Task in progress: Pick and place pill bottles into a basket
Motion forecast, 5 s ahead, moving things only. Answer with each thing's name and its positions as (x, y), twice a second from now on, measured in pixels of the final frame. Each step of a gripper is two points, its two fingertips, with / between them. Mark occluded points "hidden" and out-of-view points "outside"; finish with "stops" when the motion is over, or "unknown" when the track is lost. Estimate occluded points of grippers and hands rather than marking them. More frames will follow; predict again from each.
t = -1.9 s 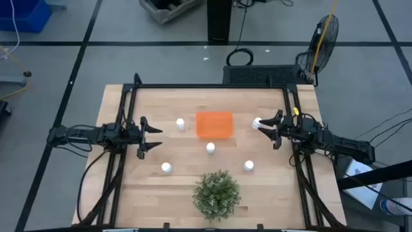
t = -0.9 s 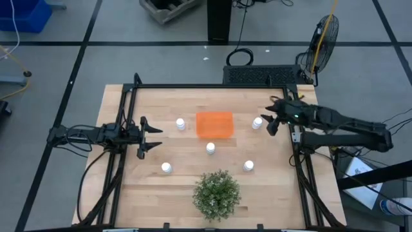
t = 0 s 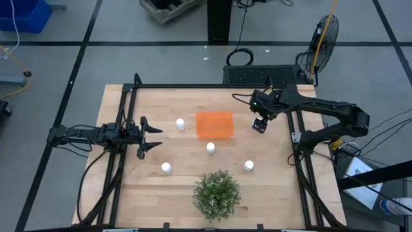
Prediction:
white pill bottle: (257, 123) (257, 123) (257, 123) (257, 123) (257, 123) (257, 123) (256, 122) (254, 122) (247, 115) (237, 113) (229, 115)
robot's right gripper: (258, 123)/(264, 114) (257, 126)/(262, 116) (256, 128)/(261, 118) (255, 127)/(260, 118) (256, 125)/(261, 116) (256, 126)/(262, 117) (255, 127)/(261, 119) (259, 128)/(261, 123) (247, 116)/(249, 111) (236, 111)/(238, 105) (230, 118)/(232, 113)

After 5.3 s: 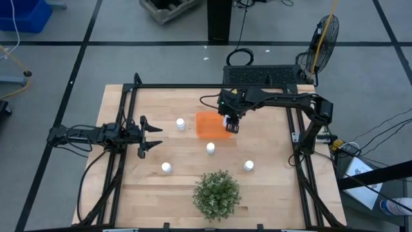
white pill bottle: (227, 121) (225, 125) (226, 129) stops
robot's left gripper: (163, 131)/(163, 142) (163, 131)/(163, 142) (163, 131)/(163, 142) (163, 131)/(163, 142) (163, 131)/(163, 142) (162, 124)/(163, 135) (164, 117)/(168, 126) (175, 115)/(179, 123) (179, 117)/(182, 125) (180, 119)/(184, 126) (183, 122)/(185, 127)
robot's right gripper: (229, 122)/(230, 117) (227, 126)/(228, 122) (228, 131)/(229, 126) (227, 132)/(228, 125) (223, 128)/(226, 118) (226, 117)/(227, 104) (236, 118)/(238, 107) (237, 121)/(238, 109) stops

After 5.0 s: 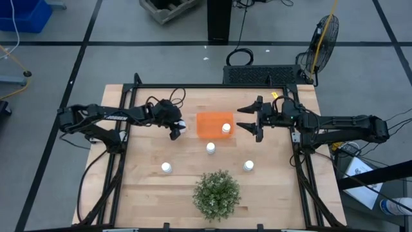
white pill bottle: (182, 126) (186, 117) (195, 116) (199, 120) (199, 122) stops
robot's left gripper: (183, 122)/(185, 127) (188, 114)/(190, 120) (199, 110)/(199, 117) (204, 117)/(204, 122) (201, 118)/(202, 124) (199, 120)/(200, 125) (203, 116)/(205, 129) (192, 132)/(189, 147) (169, 152)/(168, 165) (163, 157)/(162, 170) (165, 160)/(164, 172)

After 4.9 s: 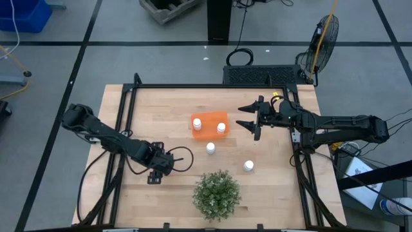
white pill bottle: hidden hidden hidden hidden (196, 119) (204, 108) (206, 124) (200, 133) (197, 134) (195, 136) (194, 140)
orange basket: (210, 125) (210, 125) (210, 125) (210, 125) (210, 125) (210, 125) (210, 125) (210, 126) (208, 127) (207, 129) (205, 132)
robot's left gripper: (163, 159)/(162, 172) (168, 161)/(167, 173) (169, 160)/(168, 168) (176, 152)/(175, 159) (193, 110)/(192, 117) (202, 100)/(202, 108) (205, 120)/(204, 127) (198, 125)/(197, 132) (194, 127)/(193, 134) (194, 131)/(193, 138) (194, 134)/(193, 140)

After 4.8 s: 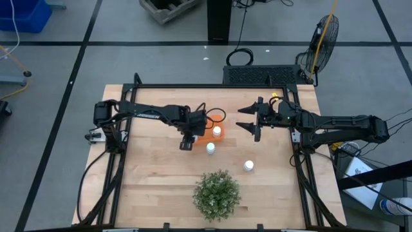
robot's left gripper: (194, 134)/(193, 140) (195, 133)/(193, 146) (199, 125)/(198, 141) (200, 116)/(198, 134) (200, 119)/(198, 137) (190, 116)/(188, 133) (187, 117)/(185, 132) (190, 116)/(188, 132) (192, 128)/(189, 144) (203, 135)/(197, 150) (203, 122)/(201, 138)
robot's right gripper: (236, 122)/(238, 111) (236, 122)/(238, 111) (236, 121)/(239, 110) (246, 126)/(249, 115) (255, 133)/(256, 120) (261, 135)/(261, 123) (268, 135)/(268, 123) (257, 133)/(257, 121) (243, 123)/(247, 112) (239, 122)/(244, 111) (236, 126)/(240, 115)

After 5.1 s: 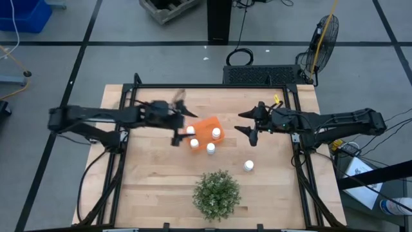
robot's left gripper: (198, 116)/(196, 133) (168, 105)/(171, 121) (163, 108)/(166, 123) (164, 108)/(167, 123) (162, 107)/(166, 119) stops
robot's right gripper: (235, 126)/(239, 115) (236, 125)/(240, 113) (236, 125)/(240, 114) (236, 125)/(240, 114) (236, 126)/(240, 115) (229, 130)/(233, 119) (213, 135)/(216, 123) (207, 143)/(210, 132) (209, 145)/(211, 134) (210, 153)/(213, 143) (209, 154)/(212, 144)

